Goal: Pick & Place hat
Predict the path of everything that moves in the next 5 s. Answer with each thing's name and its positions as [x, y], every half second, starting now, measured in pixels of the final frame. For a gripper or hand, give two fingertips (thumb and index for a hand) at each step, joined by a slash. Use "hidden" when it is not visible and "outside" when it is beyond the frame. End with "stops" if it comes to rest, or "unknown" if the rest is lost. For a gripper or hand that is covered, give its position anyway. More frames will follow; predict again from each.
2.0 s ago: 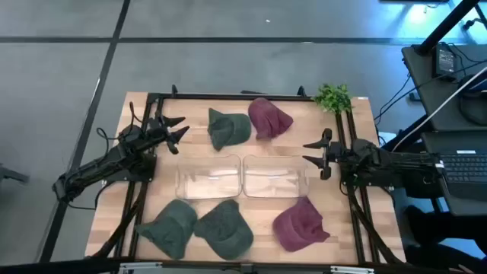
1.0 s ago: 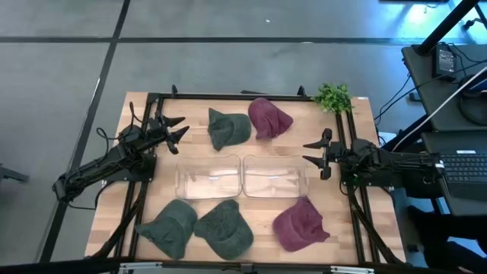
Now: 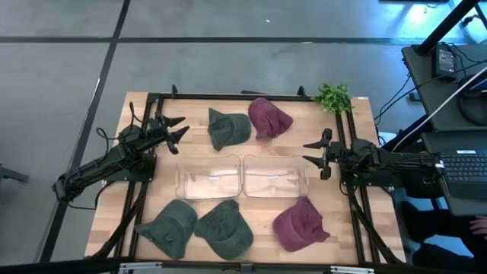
human hand: [476, 217]/[470, 222] [472, 218]/[464, 222] [470, 218]/[462, 221] [470, 217]/[462, 221] [468, 216]/[461, 219] [468, 223]/[460, 220] stops
robot's right gripper: [302, 156]/[303, 147] [302, 156]/[303, 147] [302, 156]/[303, 147] [302, 156]/[303, 147] [303, 157]/[303, 148] [303, 156]/[303, 147] [301, 155]/[303, 143] [302, 149]/[305, 137] [306, 139]/[310, 128] [300, 120]/[307, 112] [278, 127]/[285, 120]

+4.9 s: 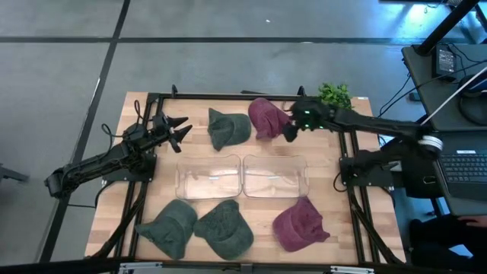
maroon cap: [269, 119] [269, 119] [267, 119] [266, 119] [278, 114] [258, 139] [275, 172] [278, 174] [282, 174] [288, 172] [292, 172]
robot's right gripper: [280, 125]/[287, 118] [272, 134]/[279, 127] [273, 137]/[278, 132] [277, 133]/[278, 132] [276, 104]/[276, 103] [271, 126]/[271, 125] [284, 161]/[284, 159] [291, 166]/[292, 165] [296, 164]/[296, 163] [299, 164]/[299, 163] [302, 175]/[303, 170]

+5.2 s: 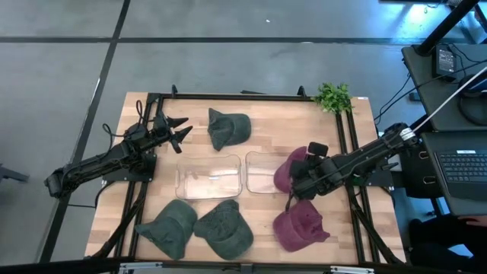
dark green cap: [228, 128] [228, 128] [228, 128] [228, 128] [227, 128] [226, 127] [217, 128] [209, 132] [209, 158] [203, 172] [197, 173]
robot's left gripper: [189, 119]/[193, 126] [189, 119]/[193, 127] [194, 116]/[198, 124] [208, 122]/[211, 130] [211, 128]/[212, 136] [210, 131]/[211, 134] [205, 122]/[205, 122] [203, 116]/[204, 117] [198, 145]/[198, 146] [189, 163]/[189, 163] [180, 167]/[181, 169]
robot's right gripper: [301, 170]/[304, 162] [310, 164]/[314, 155] [304, 158]/[307, 148] [302, 156]/[305, 147] [302, 157]/[305, 148] [302, 157]/[305, 147] [299, 159]/[302, 150] [296, 160]/[299, 151] stops

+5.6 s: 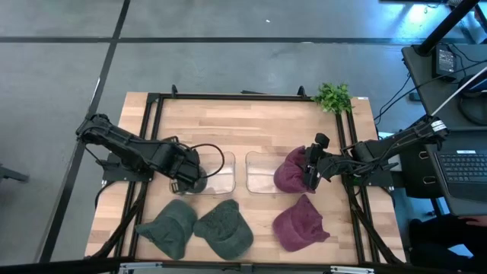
dark green cap: [189, 174] [189, 174] [190, 174] [191, 174] [191, 173] [188, 171] [172, 165] stops
clear plastic bin: [202, 174] [202, 174] [202, 174] [202, 174] [202, 174] [200, 173] [188, 170] stops
robot's left gripper: [181, 162]/[182, 168] [181, 162]/[181, 169] [180, 163]/[181, 172] [177, 152]/[181, 160] [208, 163]/[210, 172] [198, 178]/[200, 187] [183, 170]/[184, 178] [214, 153]/[215, 162] [222, 144]/[223, 154] [220, 137]/[221, 146] [220, 137]/[221, 146]
robot's right gripper: [295, 162]/[298, 153] [295, 162]/[298, 153] [295, 162]/[298, 153] [295, 162]/[298, 153] [295, 162]/[298, 153] [294, 162]/[297, 153] [294, 162]/[297, 153] [291, 178]/[290, 167] [292, 177]/[290, 166] [309, 198]/[307, 188] [326, 216]/[329, 208]

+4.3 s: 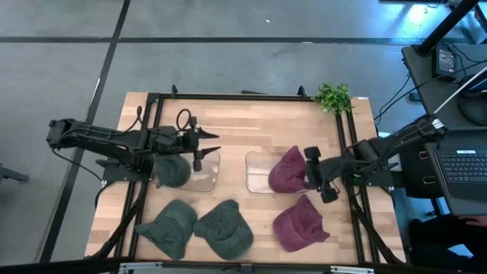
maroon cap: [299, 226] [299, 226] [299, 226] [299, 226] [299, 226] [301, 224] [303, 222] [303, 217] [302, 212] [298, 201] [282, 164]
robot's left gripper: [220, 137]/[221, 147] [220, 137]/[221, 146] [220, 137]/[221, 146] [220, 137]/[221, 146] [220, 137]/[221, 146] [220, 137]/[221, 146] [220, 137]/[221, 146] [220, 138]/[221, 147] [222, 137]/[223, 146] [216, 131]/[217, 141] [186, 122]/[188, 132]
robot's right gripper: [303, 186]/[299, 176] [320, 211]/[320, 202] [318, 221]/[323, 213] [317, 221]/[323, 214] [313, 219]/[320, 213] [315, 220]/[322, 214] [319, 217]/[320, 217] [326, 217]/[326, 217] [323, 226]/[323, 226] [308, 201]/[308, 201] [288, 163]/[288, 163]

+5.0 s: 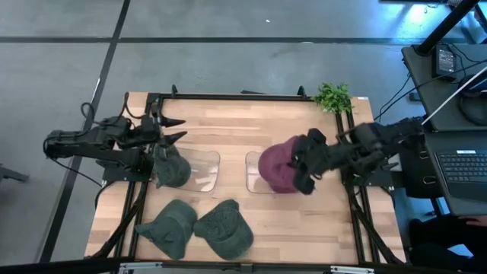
robot's left gripper: [186, 122]/[188, 132] [186, 127]/[188, 136] [186, 128]/[188, 137] [186, 129]/[188, 138] [186, 130]/[188, 139] [186, 131]/[188, 139] [186, 131]/[188, 140] [186, 131]/[188, 140] [188, 136]/[189, 144] [206, 157]/[204, 166] [215, 172]/[212, 182]
robot's right gripper: [288, 163]/[288, 163] [281, 160]/[281, 160] [281, 165]/[281, 165] [283, 165]/[283, 165] [281, 163]/[281, 163] [279, 166]/[280, 162] [280, 167]/[284, 157] [286, 166]/[289, 154] [292, 180]/[293, 168] stops

